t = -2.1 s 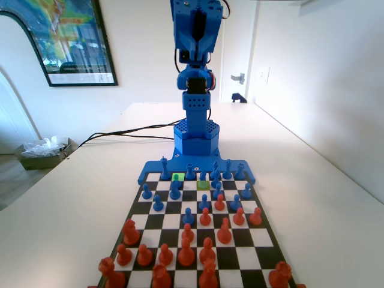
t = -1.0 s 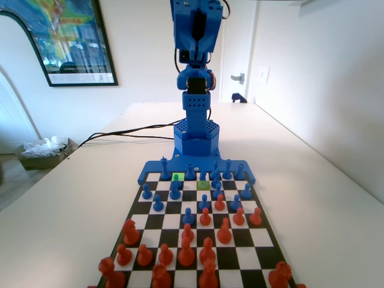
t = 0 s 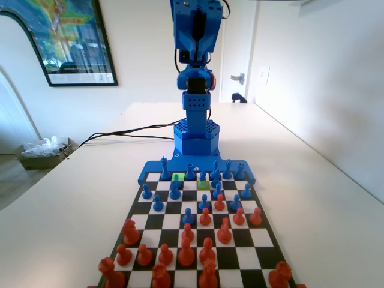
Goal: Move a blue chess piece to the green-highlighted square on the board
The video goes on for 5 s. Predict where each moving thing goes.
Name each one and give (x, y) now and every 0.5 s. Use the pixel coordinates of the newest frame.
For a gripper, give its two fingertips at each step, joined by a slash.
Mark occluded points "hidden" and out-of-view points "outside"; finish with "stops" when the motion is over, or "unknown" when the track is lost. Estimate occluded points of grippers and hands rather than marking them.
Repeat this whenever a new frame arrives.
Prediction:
gripper: (192, 74)/(194, 74) (193, 71)/(193, 71) (199, 63)/(199, 63) (216, 81)/(216, 80) (216, 127)/(217, 127) (207, 150)/(208, 151) (201, 163)/(203, 163) (199, 169)/(201, 171) (198, 176)/(200, 177) (199, 178)/(201, 179) (199, 181)/(202, 183)

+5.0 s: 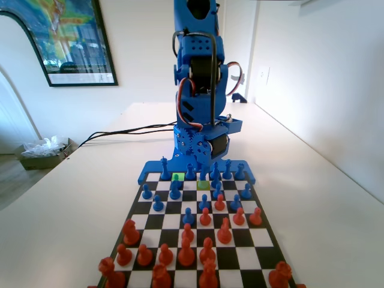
blue chess knight: (203, 181) (203, 181) (203, 181) (203, 180) (203, 180) (199, 171) (179, 159) (162, 160) (162, 157) (170, 154) (172, 158)
gripper: (199, 181)/(202, 183) (199, 183)/(201, 185) (198, 185)/(201, 186) (198, 185)/(200, 187) (199, 184)/(200, 184) (194, 174)/(195, 175) (176, 164)/(177, 164) (156, 166)/(156, 167) (167, 160)/(166, 161) (173, 163)/(172, 163) (171, 168)/(171, 168)

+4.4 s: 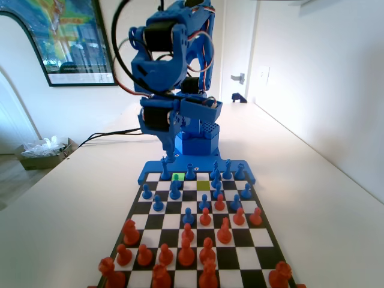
blue chess knight: (170, 154) (171, 157) (173, 160) (175, 164) (177, 168) (178, 170) stops
gripper: (173, 160)/(173, 161) (171, 168)/(171, 168) (174, 167)/(173, 168) (176, 170)/(176, 171) (179, 172)/(179, 172) (179, 174)/(179, 174) (178, 176)/(178, 176) (180, 173)/(180, 174) (177, 172)/(177, 173) (178, 174)/(177, 174) (179, 175)/(179, 175)

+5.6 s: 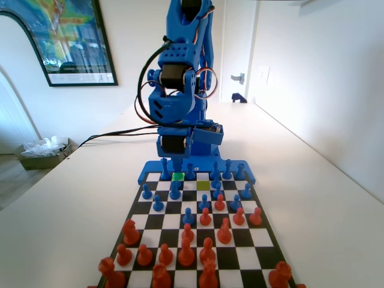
gripper: (179, 175)/(178, 177) (179, 172)/(177, 177) (174, 163)/(172, 166) (173, 143)/(173, 143) (177, 106)/(177, 106) (181, 60)/(181, 60) (185, 60)/(185, 60) (190, 76)/(190, 76) (194, 73)/(194, 73) stops

